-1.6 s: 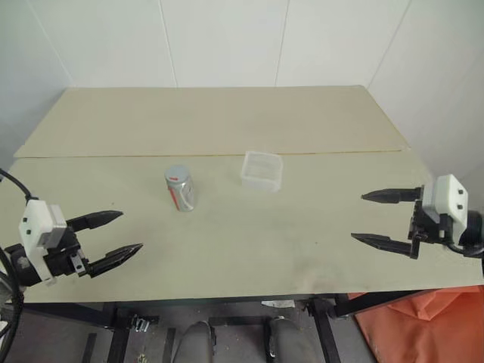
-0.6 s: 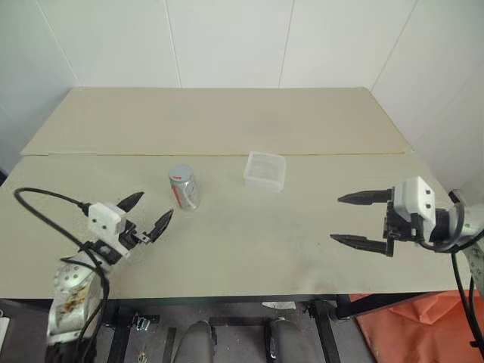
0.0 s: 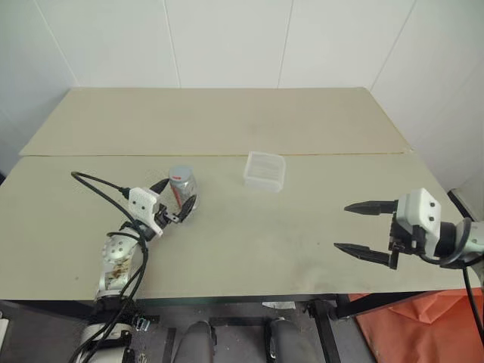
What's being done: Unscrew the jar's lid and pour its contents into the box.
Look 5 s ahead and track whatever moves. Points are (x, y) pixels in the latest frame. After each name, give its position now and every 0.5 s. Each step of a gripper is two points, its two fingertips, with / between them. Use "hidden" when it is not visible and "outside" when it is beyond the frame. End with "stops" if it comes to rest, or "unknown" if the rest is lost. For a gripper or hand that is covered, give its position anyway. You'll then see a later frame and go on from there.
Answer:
silver jar with red stripe: (182, 191) (197, 190) (211, 190) (227, 195) (236, 202) (242, 207) (242, 210) (247, 221) (260, 225) (258, 221) (252, 207)
gray lid with red mark: (178, 174) (194, 173) (209, 173) (226, 178) (235, 185) (242, 192) (241, 195) (248, 205) (261, 209) (260, 206) (253, 192)
left gripper: (169, 178)/(197, 194) (187, 181)/(210, 194) (204, 183)/(224, 194) (222, 190)/(238, 200) (231, 196)/(245, 208) (237, 201)/(252, 215) (237, 204)/(252, 219) (244, 213)/(259, 232) (257, 216)/(273, 235) (255, 213)/(269, 230) (247, 200)/(261, 215)
right gripper: (343, 209)/(334, 244) (310, 190)/(294, 223) (276, 172)/(254, 201) (249, 156)/(222, 183) (248, 166)/(223, 192) (246, 175)/(224, 199) (242, 183)/(226, 205) (241, 192)/(234, 221) (247, 198)/(253, 232) (254, 189)/(256, 230) (265, 170)/(238, 198)

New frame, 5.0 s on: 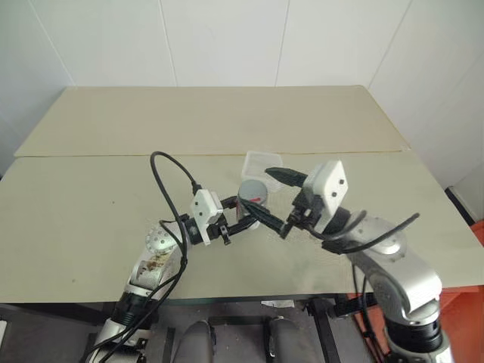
silver jar with red stripe: (252, 207) (252, 208) (252, 209) (254, 213) (261, 219) (264, 219) (265, 218) (264, 217) (265, 219) (264, 218) (260, 217)
gray lid with red mark: (253, 192) (253, 193) (253, 194) (256, 198) (264, 204) (267, 204) (268, 202) stops
left gripper: (247, 200)/(261, 215) (247, 201)/(261, 216) (247, 203)/(261, 217) (250, 206)/(264, 222) (258, 209)/(272, 227) (261, 209)/(275, 228) (263, 207)/(278, 226) (262, 208)/(276, 226) (262, 209)/(276, 228) (261, 209)/(274, 227) (257, 207)/(270, 225)
right gripper: (265, 170)/(238, 198) (260, 174)/(237, 200) (255, 178)/(235, 201) (250, 185)/(242, 210) (249, 194)/(260, 222) (262, 187)/(276, 221) (284, 173)/(296, 214) (276, 170)/(272, 215) (254, 171)/(240, 210) (268, 175)/(253, 212) (293, 172)/(278, 209)

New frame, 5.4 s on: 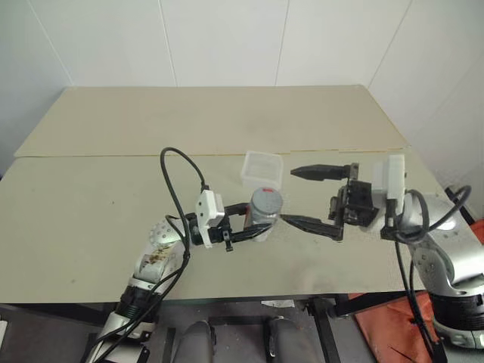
silver jar with red stripe: (262, 217) (264, 216) (261, 213) (260, 213) (260, 213) (262, 214) (263, 214) (262, 213) (262, 213) (256, 208) (240, 191)
gray lid with red mark: (267, 200) (269, 199) (267, 195) (265, 196) (264, 196) (267, 197) (269, 197) (269, 194) (280, 187) (307, 189) (324, 234)
left gripper: (259, 207)/(272, 225) (261, 206)/(275, 223) (258, 203)/(271, 220) (257, 203)/(271, 220) (257, 203)/(271, 219) (259, 204)/(273, 221) (260, 204)/(274, 221) (260, 204)/(273, 221) (259, 205)/(273, 222) (253, 200)/(266, 216) (236, 184)/(250, 198)
right gripper: (290, 172)/(279, 216) (250, 169)/(240, 209) (267, 171)/(257, 209) (284, 171)/(272, 207) (293, 182)/(283, 218) (278, 179)/(266, 217) (263, 175)/(250, 209) (261, 178)/(252, 204) (272, 171)/(263, 194) (303, 176)/(288, 194) (321, 223)/(302, 239)

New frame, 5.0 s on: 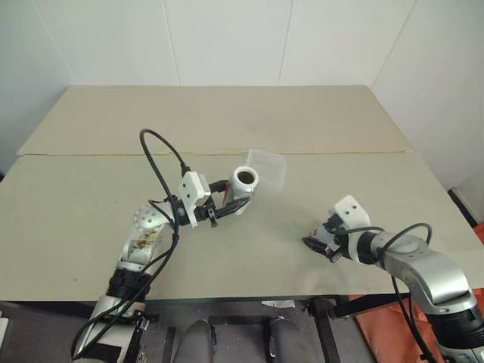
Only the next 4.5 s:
silver jar with red stripe: (240, 191) (234, 140) (261, 129) (260, 128) (238, 122) (219, 158) (209, 172) stops
gray lid with red mark: (324, 234) (321, 235) (331, 241) (330, 240) (327, 238) (321, 235) stops
small dark pieces: hidden hidden hidden (275, 171) (272, 183) (267, 184) stops
left gripper: (236, 184)/(250, 198) (229, 135)/(240, 147) (261, 117)/(271, 123) (256, 123)/(270, 129) (229, 119)/(246, 127) (207, 156)/(229, 160) (198, 168)/(222, 174) (186, 176)/(213, 188) (151, 194)/(175, 216) (118, 203)/(135, 238)
right gripper: (321, 223)/(302, 239) (321, 193)/(296, 213) (329, 203)/(302, 221) (337, 204)/(308, 220) (335, 199)/(307, 215) (327, 198)/(300, 214) (325, 198)/(299, 215) (321, 197)/(296, 215) (337, 194)/(317, 220) (368, 190)/(354, 225)

